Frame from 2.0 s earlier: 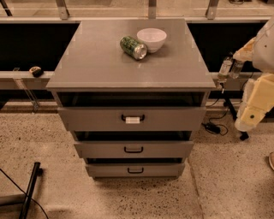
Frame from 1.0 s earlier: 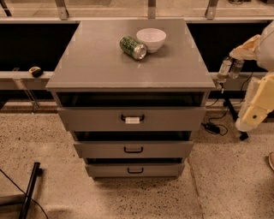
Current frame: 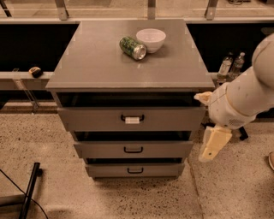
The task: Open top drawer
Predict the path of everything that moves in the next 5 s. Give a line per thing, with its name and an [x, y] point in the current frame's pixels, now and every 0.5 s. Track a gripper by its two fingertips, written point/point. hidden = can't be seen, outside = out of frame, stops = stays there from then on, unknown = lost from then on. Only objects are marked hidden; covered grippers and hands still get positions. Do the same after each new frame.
robot gripper with yellow fingers: [195, 97]/[203, 160] [194, 99]/[204, 157] [193, 102]/[205, 155] [191, 103]/[204, 152] [185, 101]/[198, 147] [180, 100]/[192, 141] [178, 102]/[187, 136] [176, 104]/[183, 135] [173, 105]/[180, 134] [173, 107]/[181, 143] [174, 114]/[183, 149]

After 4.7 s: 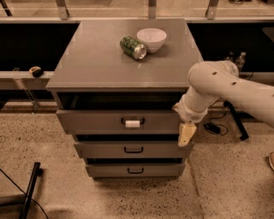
grey drawer with white-taped handle: [132, 113] [132, 118] [132, 120] [132, 121] [132, 122] [132, 123] [132, 125] [132, 130] [132, 135] [132, 139] [132, 144]
robot gripper with yellow fingers: [173, 108]/[182, 145] [174, 117]/[183, 151] [174, 119]/[184, 155] [173, 117]/[185, 158] [171, 115]/[185, 161] [169, 126]/[185, 169] [168, 131]/[185, 171] [170, 140]/[185, 171] [174, 149]/[188, 178] [176, 155]/[188, 181] [172, 151]/[184, 176]

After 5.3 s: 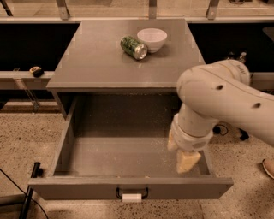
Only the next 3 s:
grey drawer with white-taped handle: [132, 148] [132, 148] [132, 148] [132, 148] [131, 151] [131, 153] [131, 154]
robot gripper with yellow fingers: [170, 149]/[181, 172] [170, 155]/[175, 163] [175, 159]/[177, 162] [181, 168]/[184, 171] [182, 175]/[185, 178] [180, 168]/[183, 172] [179, 161]/[181, 165]

